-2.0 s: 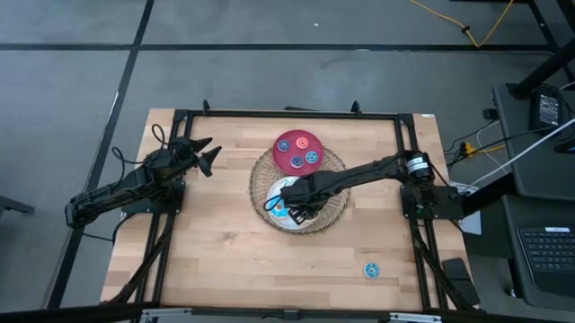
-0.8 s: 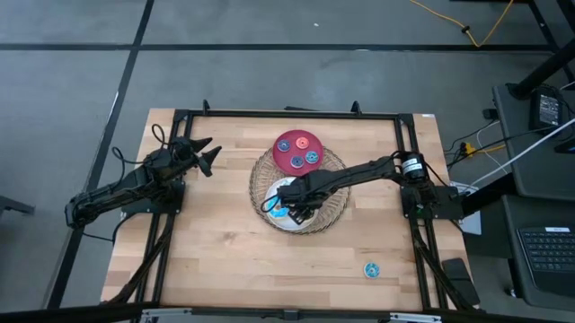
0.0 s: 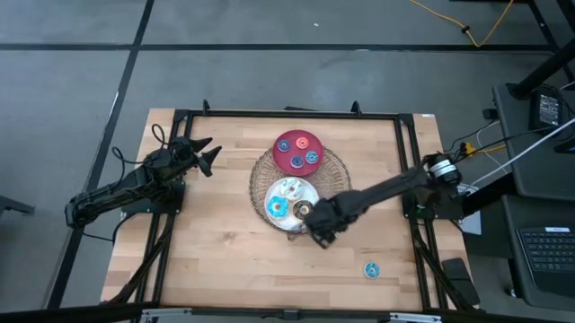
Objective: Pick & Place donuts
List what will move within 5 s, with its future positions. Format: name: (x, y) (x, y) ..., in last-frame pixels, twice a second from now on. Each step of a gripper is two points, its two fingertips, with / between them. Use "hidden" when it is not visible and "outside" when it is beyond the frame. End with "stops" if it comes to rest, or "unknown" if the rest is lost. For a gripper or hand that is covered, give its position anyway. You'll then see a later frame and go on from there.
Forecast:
robot's right gripper: (329, 235)/(340, 223) (363, 256)/(373, 244) (374, 268)/(384, 256) (369, 271)/(379, 259) (370, 273)/(380, 260) (370, 267)/(381, 255) (373, 267)/(383, 255) (365, 271)/(377, 260) (372, 261)/(385, 251) (377, 266)/(388, 256) (375, 268)/(382, 260)

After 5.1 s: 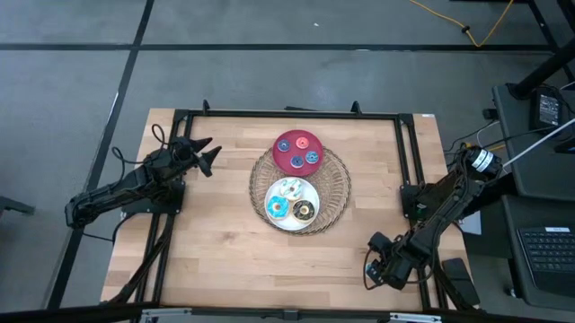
small light-blue donut: (371, 270) (371, 270) hidden hidden hidden hidden (285, 155) stops
robot's right gripper: (375, 268)/(382, 261) (373, 270)/(380, 262) (375, 265)/(377, 263) (367, 248)/(367, 248) (338, 216)/(339, 216) (302, 176)/(302, 175) (284, 155)/(284, 155) (287, 157)/(287, 157) (286, 159)/(290, 152) (286, 148)/(294, 135) (283, 152)/(292, 137)

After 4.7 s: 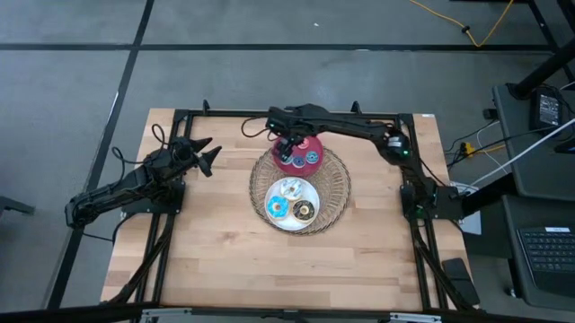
robot's right gripper: (284, 148)/(294, 136) (286, 148)/(295, 133) (321, 146)/(331, 132) (342, 152)/(352, 140) (351, 151)/(360, 142) (357, 154)/(368, 147) (361, 151)/(371, 145) (364, 147)/(373, 140) (370, 142)/(378, 135) stops

